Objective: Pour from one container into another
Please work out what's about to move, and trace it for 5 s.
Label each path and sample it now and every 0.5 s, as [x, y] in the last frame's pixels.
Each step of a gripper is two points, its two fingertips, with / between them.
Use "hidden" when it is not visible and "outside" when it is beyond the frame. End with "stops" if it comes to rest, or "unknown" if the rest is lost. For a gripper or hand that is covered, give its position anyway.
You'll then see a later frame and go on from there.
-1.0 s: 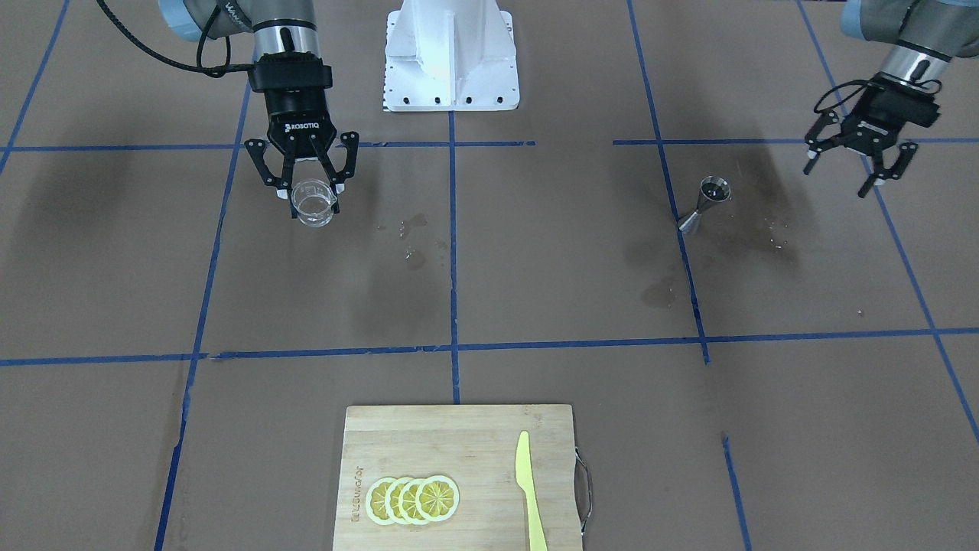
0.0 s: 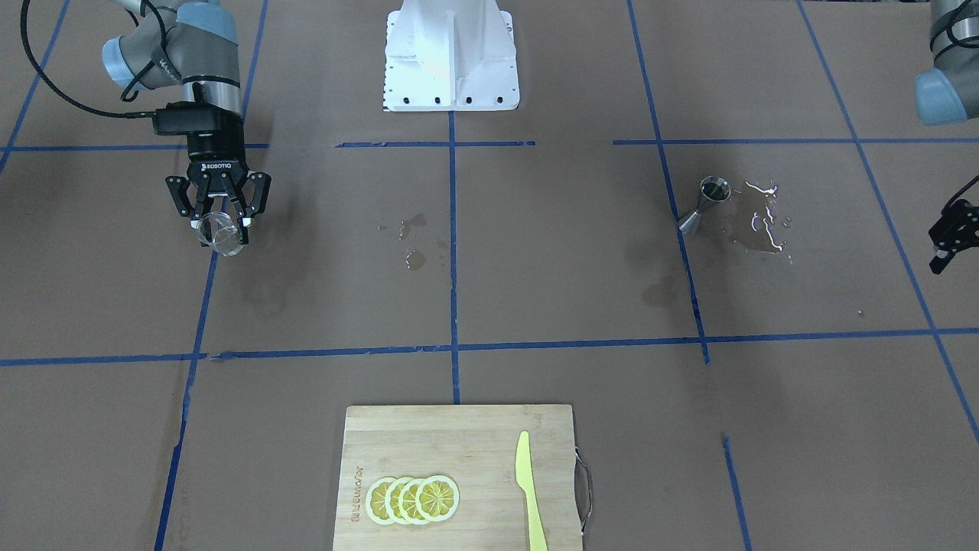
small clear glass cup: [223, 233] [199, 249] [197, 246] [196, 243] [192, 240] stops
robot's left gripper: outside/[935, 271] outside/[944, 273] outside/[945, 273] outside/[945, 273] outside/[945, 272] outside/[945, 272] outside/[944, 271] outside/[944, 271] outside/[944, 270] outside/[932, 258] outside/[939, 243]
robot's right gripper: [240, 249]/[207, 250] [209, 268]/[179, 270] [207, 265]/[176, 266] [214, 260]/[184, 262] [208, 256]/[178, 258] [209, 254]/[179, 256] [217, 251]/[174, 253] [214, 234]/[161, 240] [193, 185]/[140, 198] [126, 181]/[73, 195] outside

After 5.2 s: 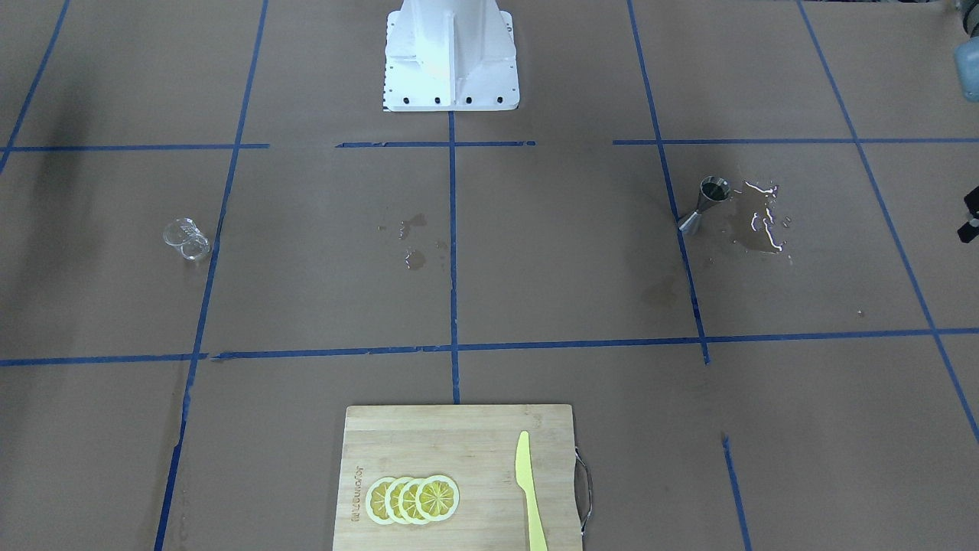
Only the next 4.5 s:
robot's left gripper: outside/[968, 239] outside outside outside stops

